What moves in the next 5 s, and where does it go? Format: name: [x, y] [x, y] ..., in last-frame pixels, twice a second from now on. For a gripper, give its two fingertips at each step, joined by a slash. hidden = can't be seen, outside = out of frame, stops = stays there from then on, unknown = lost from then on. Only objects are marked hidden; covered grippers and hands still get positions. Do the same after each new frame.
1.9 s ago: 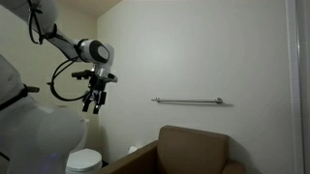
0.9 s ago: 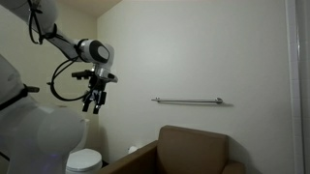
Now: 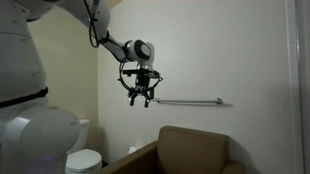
gripper: [146, 107]/[132, 106] [153, 130]/[138, 127] [143, 140]/[130, 136] [149, 140]/[136, 136] [158, 144]/[146, 143] [163, 170]/[152, 167] outside/[152, 171] outside outside outside outside

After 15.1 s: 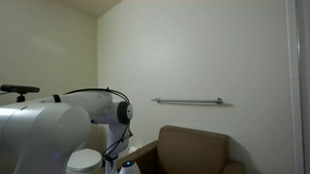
gripper: outside outside [164, 170]/[164, 169] [165, 169]/[165, 169] [164, 172]/[164, 171] outside outside outside outside outside outside

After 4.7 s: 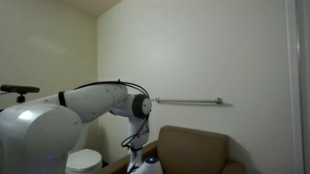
pale plush toy: hidden [170, 172] hidden hidden hidden hidden hidden hidden hidden [159, 170] [161, 171]
gripper: outside outside [169, 168]/[169, 167] outside outside outside outside outside outside outside outside

